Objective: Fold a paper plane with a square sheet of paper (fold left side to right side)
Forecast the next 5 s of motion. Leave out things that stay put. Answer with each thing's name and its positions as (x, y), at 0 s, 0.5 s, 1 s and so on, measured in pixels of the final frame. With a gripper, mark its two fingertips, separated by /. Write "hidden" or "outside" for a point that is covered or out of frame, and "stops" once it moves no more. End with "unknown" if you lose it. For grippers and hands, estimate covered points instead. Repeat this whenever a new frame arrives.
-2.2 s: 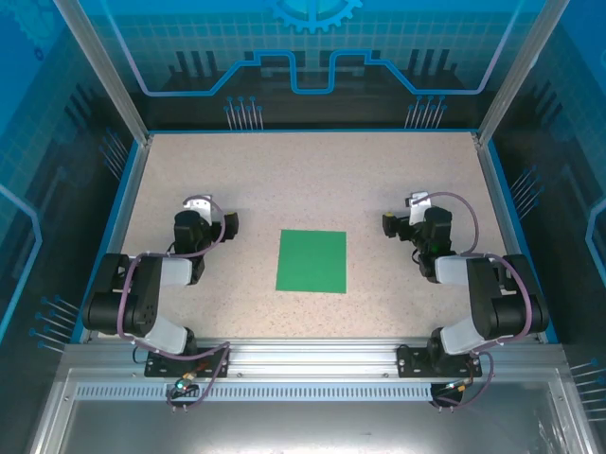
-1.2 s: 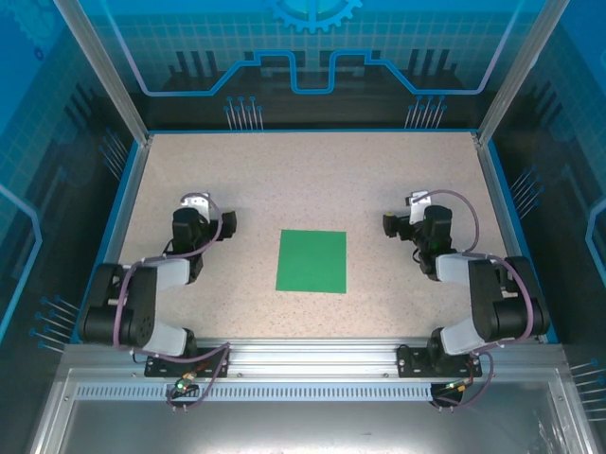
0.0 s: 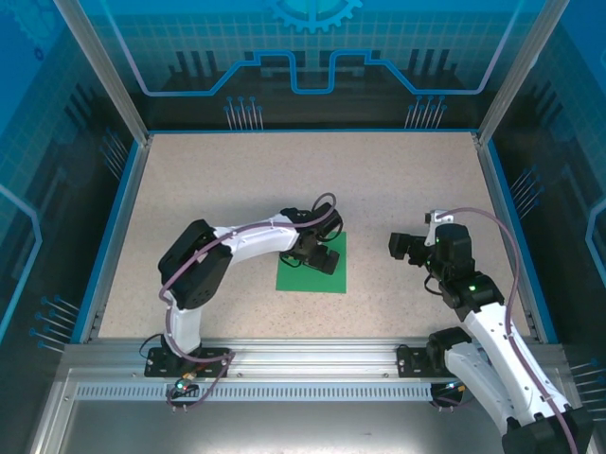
green paper sheet: (312, 261) (315, 256) (318, 250) (319, 249) (320, 247) (319, 246) (317, 234) (317, 219) (318, 216) (315, 237) (310, 257)
robot's left gripper: (296, 256)/(326, 267) (301, 250)/(330, 261) (300, 238)/(330, 248) (291, 258)/(313, 258) (291, 266)/(306, 265) (293, 264)/(305, 264) (269, 229)/(283, 225) (268, 206)/(279, 202) (292, 207)/(292, 207) (289, 231)/(290, 231) (283, 254)/(283, 253)
robot's right gripper: (397, 235)/(431, 238) (398, 237)/(432, 240) (381, 237)/(414, 242) (334, 223)/(365, 222) (324, 234)/(354, 231) (318, 249)/(339, 246) (315, 243)/(321, 243) (322, 220)/(326, 219) (321, 220)/(326, 219) (344, 230)/(366, 231) (335, 256)/(337, 256)

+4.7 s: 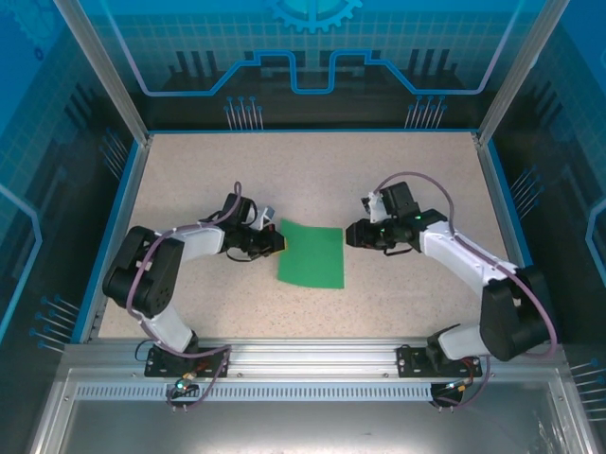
green paper sheet: (312, 254) (310, 259) (318, 260) (322, 258) stops
robot's left gripper: (286, 248)/(286, 248) (283, 253)/(285, 252) (301, 247)/(310, 242) (313, 249)/(318, 246) (313, 249)/(316, 247) (299, 251)/(310, 247) (306, 261)/(317, 258) stops
robot's right gripper: (347, 239)/(356, 240) (332, 257)/(335, 258) (333, 258)/(336, 258) (327, 235)/(339, 238) (320, 247)/(323, 248) (334, 253)/(334, 253) (334, 255)/(336, 256) (345, 241)/(358, 243) (353, 245)/(366, 247) (352, 247)/(365, 249) (350, 249)/(363, 251)

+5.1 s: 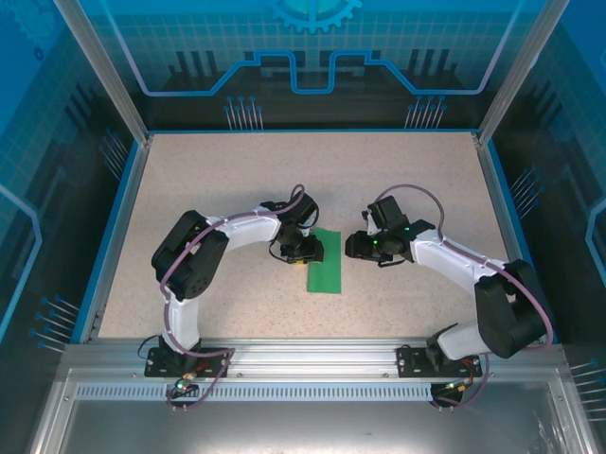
robot's left gripper: (306, 263)/(319, 263) (306, 264)/(319, 263) (306, 264)/(319, 263) (306, 264)/(320, 263) (306, 264)/(320, 263) (306, 264)/(320, 263) (308, 261)/(323, 260) (325, 250)/(332, 249) (319, 266)/(326, 265) (305, 263)/(311, 262) (316, 258)/(322, 257)
robot's right gripper: (349, 250)/(362, 252) (345, 254)/(357, 256) (344, 256)/(356, 258) (343, 255)/(356, 257) (342, 256)/(348, 257) (336, 264)/(338, 264) stops

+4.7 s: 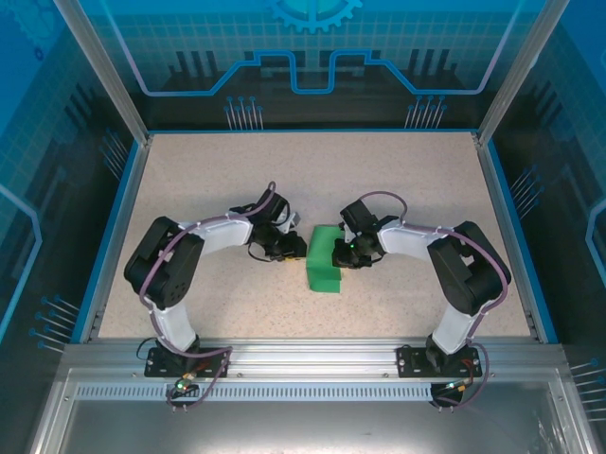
robot's left gripper: (299, 258)/(305, 257) (320, 267)/(326, 266) (320, 269)/(326, 268) (320, 269)/(326, 269) (314, 283)/(321, 283) (311, 294)/(317, 294) (317, 268)/(323, 267) (320, 273)/(326, 273) (321, 273)/(327, 273) (321, 273)/(327, 272) (323, 264)/(331, 263)
robot's right gripper: (336, 265)/(338, 265) (336, 265)/(338, 265) (333, 254)/(335, 254) (327, 249)/(328, 250) (328, 252)/(330, 252) (328, 252)/(330, 253) (328, 252)/(330, 253) (326, 250)/(329, 251) (337, 245)/(340, 245) (336, 284)/(338, 285) (337, 285)/(339, 285)

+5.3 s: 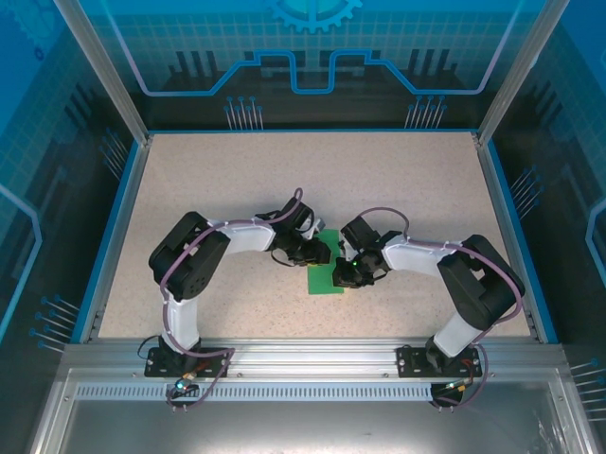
robot's left gripper: (321, 263)/(328, 262) (316, 247)/(323, 246) (314, 235)/(321, 233) (303, 220)/(312, 218) (304, 257)/(313, 254) (310, 269)/(318, 267) (310, 269)/(318, 267) (310, 269)/(318, 267) (307, 260)/(318, 258) (296, 264)/(309, 268) (313, 281)/(329, 291)
robot's right gripper: (337, 285)/(339, 285) (337, 285)/(339, 285) (337, 285)/(339, 285) (331, 280)/(339, 281) (340, 255)/(359, 260) (337, 260)/(356, 266) (331, 262)/(346, 267) (328, 268)/(343, 274) (326, 267)/(340, 273) (323, 249)/(336, 256) (320, 244)/(333, 252)

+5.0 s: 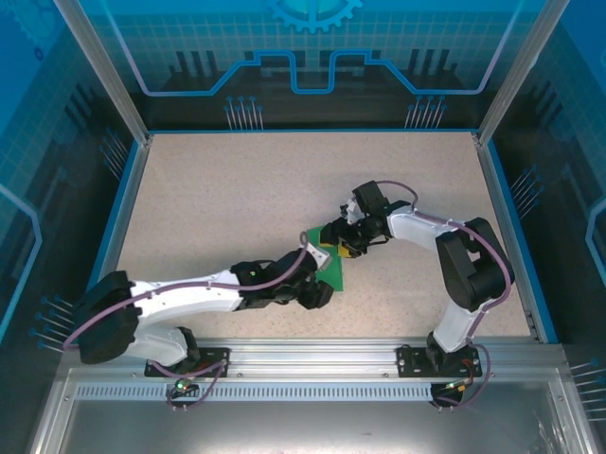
robot's left gripper: (313, 281)/(328, 291) (330, 276)/(348, 290) (326, 274)/(342, 287) (333, 280)/(334, 281) (331, 277)/(331, 278) (319, 270)/(319, 270) (312, 266)/(312, 266) stops
robot's right gripper: (320, 244)/(333, 252) (320, 244)/(333, 252) (320, 244)/(333, 252) (321, 245)/(334, 253) (321, 229)/(339, 238) (348, 241)/(356, 245) (340, 279)/(340, 279) (340, 284)/(340, 284) stops

